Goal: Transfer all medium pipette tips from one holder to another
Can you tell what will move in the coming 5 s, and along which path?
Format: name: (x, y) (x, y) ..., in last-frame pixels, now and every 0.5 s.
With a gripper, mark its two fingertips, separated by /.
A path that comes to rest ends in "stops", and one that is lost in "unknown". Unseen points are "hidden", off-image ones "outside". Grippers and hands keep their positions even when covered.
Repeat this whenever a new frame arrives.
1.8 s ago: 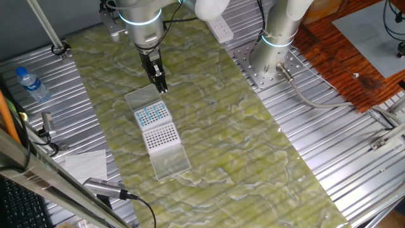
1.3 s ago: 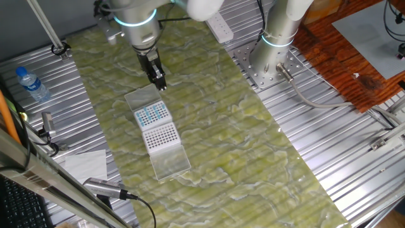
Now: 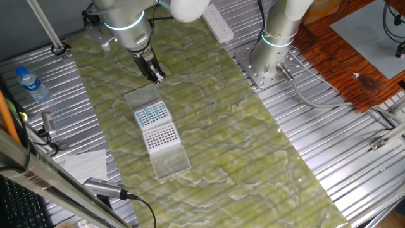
gripper: (157, 84)/(157, 84) (157, 84)/(157, 84) (157, 84)/(157, 84) (157, 84)/(157, 84) (158, 84)/(158, 84) (152, 102)/(149, 100) (156, 108)/(153, 104) (164, 106)/(160, 103) stops

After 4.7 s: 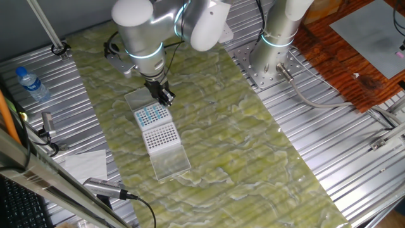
blue pipette tip: (162, 107) (163, 106) (165, 101) (167, 109) (171, 115) (173, 115) (173, 116) (173, 118) (173, 123) (173, 125) (173, 126)
gripper: (167, 107)/(163, 104) (165, 104)/(164, 104) (162, 103)/(161, 102) (166, 112)/(165, 111) (170, 116)/(169, 115) (171, 116)/(170, 115) (171, 117)/(170, 116) (171, 118)/(170, 117) (172, 121)/(169, 118) (167, 119)/(163, 116) (161, 118)/(157, 115)

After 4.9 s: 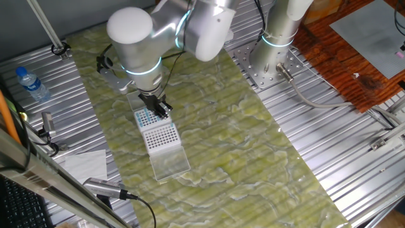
blue pipette tip: (158, 118) (158, 118) (221, 141) hidden hidden hidden hidden hidden hidden hidden hidden
blue pipette tip: hidden hidden hidden hidden hidden hidden hidden (163, 108) (164, 112) (165, 119) (167, 123)
gripper: (161, 118)/(157, 115) (160, 119)/(156, 116) (160, 120)/(156, 117) (160, 119)/(156, 116) (160, 120)/(156, 117) (162, 120)/(158, 117) (161, 120)/(157, 117) (160, 114)/(159, 113) (157, 114)/(156, 113) (160, 120)/(159, 119) (163, 125)/(161, 124)

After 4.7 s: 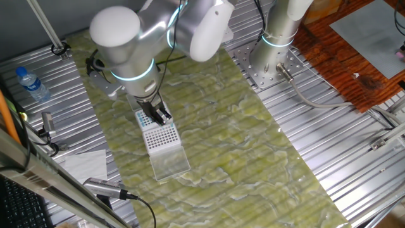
blue pipette tip: (166, 122) (168, 123) (169, 125) (171, 126) (171, 127) (172, 127) (171, 130) stops
gripper: (161, 123)/(160, 122) (164, 124)/(163, 123) (166, 126)/(165, 125) (168, 127)/(167, 126) (168, 127)/(167, 126) (169, 126)/(168, 126) (169, 127)/(167, 126) (166, 122)/(162, 119) (161, 115)/(156, 112) stops

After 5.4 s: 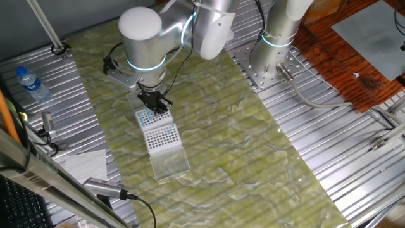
blue pipette tip: hidden hidden (156, 107) (161, 121) (163, 130) (165, 132) (166, 133) (166, 133) (166, 134) (166, 135) (165, 137)
gripper: (160, 115)/(156, 113) (157, 111)/(156, 111) (153, 111)/(152, 111) (158, 124)/(156, 123) (160, 132)/(159, 131) (163, 133)/(162, 132) stops

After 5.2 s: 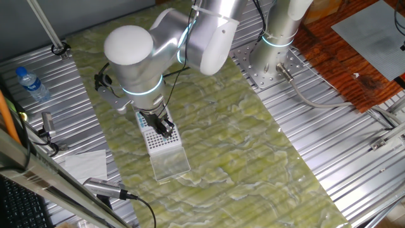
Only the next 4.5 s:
gripper: (165, 134)/(159, 129) (160, 120)/(151, 115) (159, 109)/(150, 105) (160, 111)/(151, 106) (159, 110)/(155, 108) (158, 110)/(155, 109) (157, 102)/(156, 102) (156, 102)/(154, 102) (155, 108)/(154, 107) (161, 118)/(160, 117)

